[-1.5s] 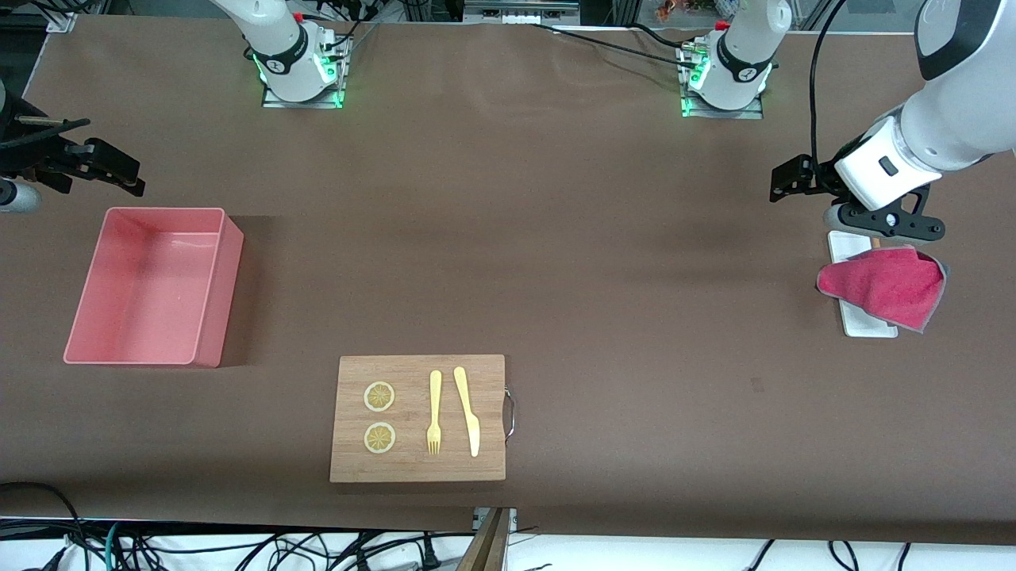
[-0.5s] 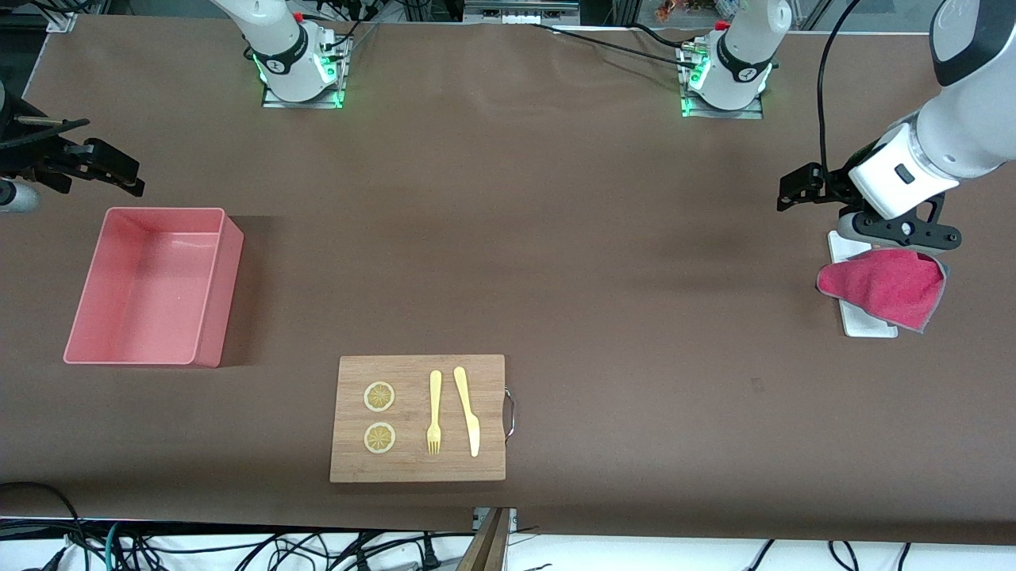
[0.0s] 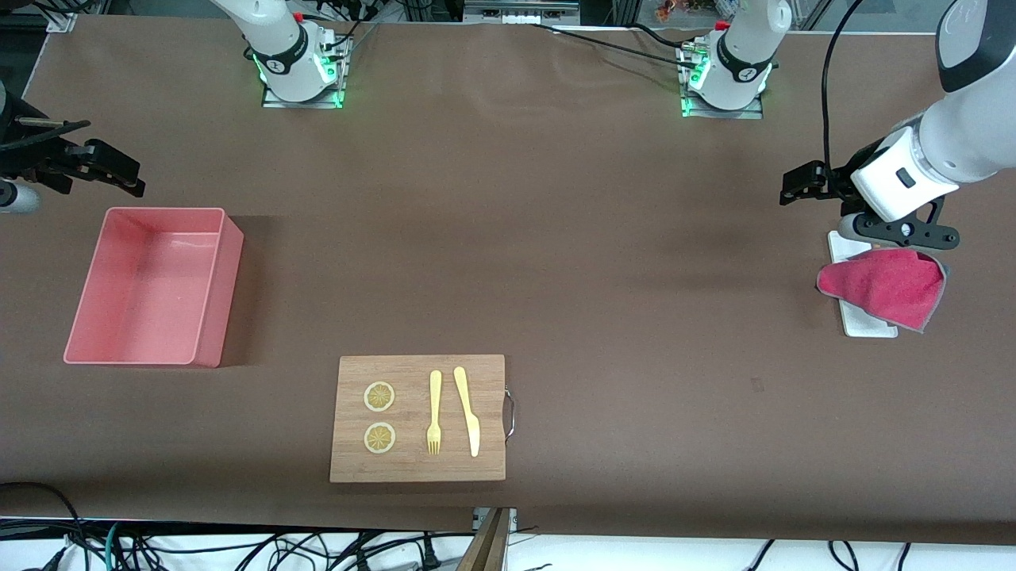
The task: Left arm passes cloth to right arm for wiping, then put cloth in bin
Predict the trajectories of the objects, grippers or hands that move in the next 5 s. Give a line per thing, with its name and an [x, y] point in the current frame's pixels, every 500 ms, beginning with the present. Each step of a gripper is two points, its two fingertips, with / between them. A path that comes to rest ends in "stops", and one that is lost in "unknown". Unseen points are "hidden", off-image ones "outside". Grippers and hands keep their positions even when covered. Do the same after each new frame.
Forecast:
pink and grey cloth: [886, 285] [886, 285] [886, 285] [886, 285] [886, 285] [886, 285] [886, 285] [886, 285] [887, 284] [887, 277] [841, 270]
robot's left gripper: [783, 199]/[840, 209] [785, 199]/[841, 209] [785, 201]/[841, 211] [827, 223]/[880, 224] [911, 275]/[949, 260] [932, 291]/[969, 296] [932, 290]/[961, 303] [930, 295]/[939, 299] [942, 290]/[943, 291] [945, 268]/[946, 268] [897, 251]/[897, 251]
robot's right gripper: [73, 188]/[139, 191] [77, 191]/[143, 193] [81, 191]/[148, 194] [80, 194]/[146, 196] [80, 194]/[147, 196] [80, 194]/[146, 196] [79, 196]/[146, 198] [79, 196]/[146, 198] [83, 199]/[149, 201] [116, 219]/[180, 219] [172, 251]/[226, 253]

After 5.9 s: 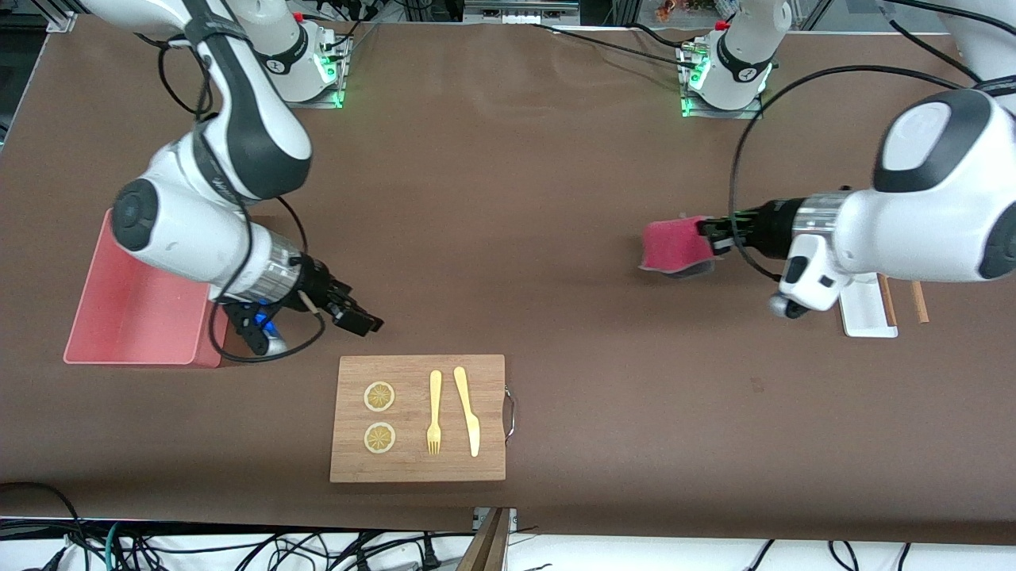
pink and grey cloth: [678, 247] [598, 244] [517, 240] [510, 249] [517, 250] [518, 248] [518, 250] [518, 249] [518, 239] [513, 238] [513, 254]
robot's left gripper: [697, 226]/[698, 225] [578, 227]/[578, 227] [509, 215]/[510, 214] stops
robot's right gripper: [349, 295]/[378, 326] [430, 301]/[451, 337] [469, 289]/[488, 326] [482, 271]/[504, 307] [487, 256]/[503, 278] [490, 246]/[501, 260] [482, 244]/[503, 271] [483, 238]/[509, 272] [494, 225]/[516, 251] [500, 239]/[501, 240] [483, 250]/[483, 250]

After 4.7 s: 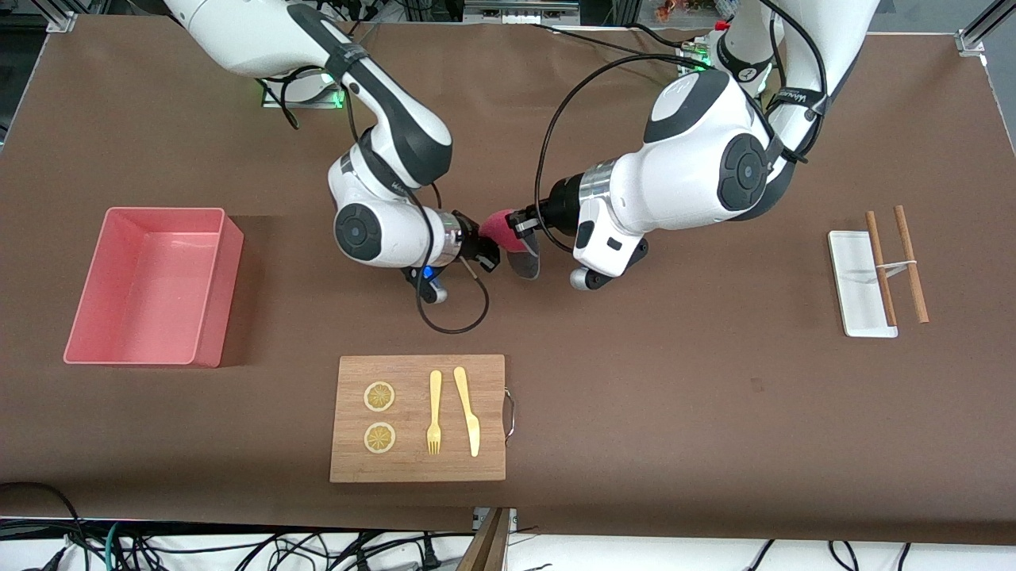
pink and grey cloth: [511, 239] [514, 263] [458, 250] [420, 252] [342, 266] [327, 271] [357, 271] [413, 271] [457, 271] [436, 260] [388, 263]
robot's left gripper: [508, 219]/[509, 218] [499, 222]/[516, 211] [510, 215]/[552, 189] [574, 223]/[625, 205] [657, 242]/[712, 232] [763, 231]/[822, 227] [776, 223]/[838, 223] [810, 223]/[873, 226] [806, 220]/[867, 225] [799, 209]/[860, 216] [800, 210]/[861, 216]
robot's right gripper: [495, 242]/[496, 243] [479, 249]/[480, 250] [456, 235]/[457, 235] [383, 262]/[384, 262] [294, 284]/[295, 284] [284, 289]/[285, 289] [355, 295]/[356, 296] [425, 294]/[425, 294] [470, 282]/[470, 282] [421, 276]/[422, 277] [359, 287]/[360, 287]

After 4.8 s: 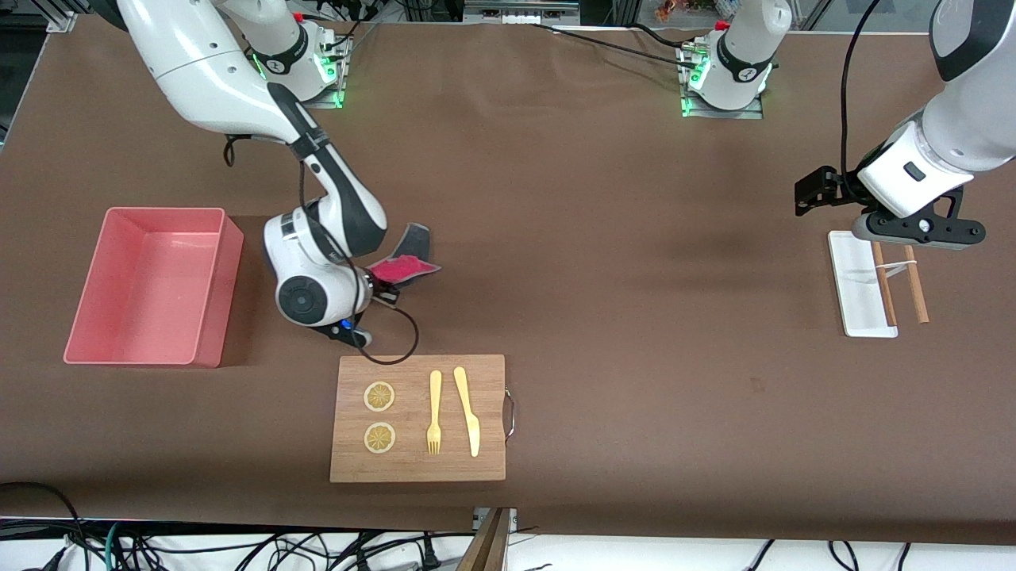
pink and grey cloth: [405, 260] [355, 270] [292, 275] [195, 237] [158, 239] [145, 254] [161, 263] [175, 271] stops
robot's right gripper: [380, 282]/[381, 283] [316, 292]/[317, 292] [269, 280]/[270, 280] [160, 229]/[161, 229] [73, 219]/[75, 219] [114, 251]/[115, 251] [151, 279]/[152, 279] [146, 289]/[166, 287] [75, 268]/[126, 261] [71, 238]/[132, 234] [46, 203]/[115, 195]

